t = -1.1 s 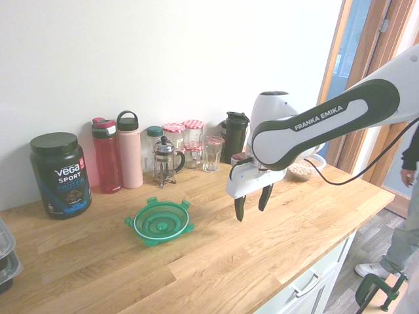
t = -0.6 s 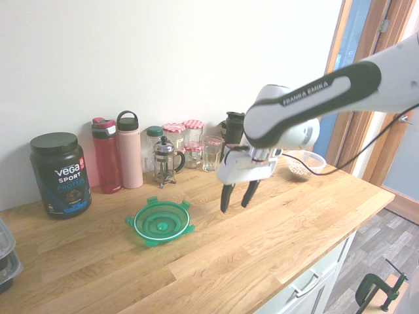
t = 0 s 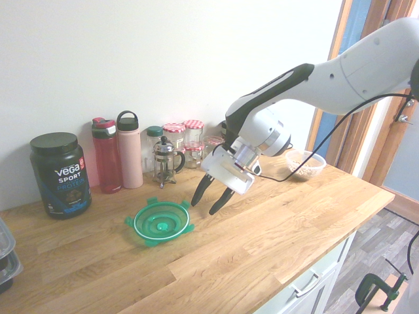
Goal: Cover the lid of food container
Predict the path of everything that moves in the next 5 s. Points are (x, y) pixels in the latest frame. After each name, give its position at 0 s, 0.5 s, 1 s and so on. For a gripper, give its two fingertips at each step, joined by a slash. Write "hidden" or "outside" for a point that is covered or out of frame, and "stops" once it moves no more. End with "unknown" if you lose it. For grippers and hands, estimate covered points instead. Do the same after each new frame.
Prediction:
green plastic lid: (161, 222) (161, 222) (161, 222) (160, 222) (158, 224) (156, 226) (178, 197) (202, 166) (240, 150) (283, 139) (325, 128)
robot gripper: (193, 205)/(211, 214) (178, 208)/(197, 217) (165, 210)/(186, 219) (168, 214)/(185, 220) (170, 218)/(183, 222) (173, 222)/(178, 224) (193, 190)/(197, 190) (214, 155)/(219, 153) (249, 139)/(253, 135) (286, 127)/(290, 123) (324, 116)/(327, 111)

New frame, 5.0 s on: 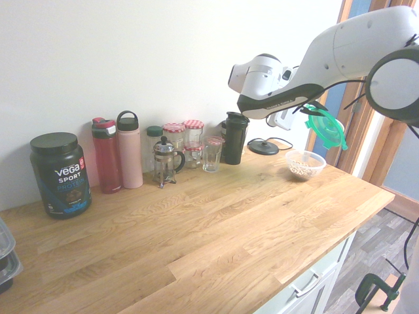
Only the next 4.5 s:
green plastic lid: (325, 128) (323, 131) (321, 134) (319, 137) (317, 141) (313, 144) (308, 148) (301, 154) (297, 159) (297, 159)
clear round food container: (305, 166) (305, 166) (305, 166) (303, 166) (302, 166) (300, 166) (299, 166) stops
robot gripper: (324, 116)/(327, 111) (321, 120)/(324, 114) (318, 123)/(320, 118) (315, 127)/(318, 121) (312, 130)/(315, 123) (307, 135)/(310, 128) (298, 141)/(302, 135) (288, 152)/(295, 144) (271, 164)/(286, 153) (256, 167)/(277, 156)

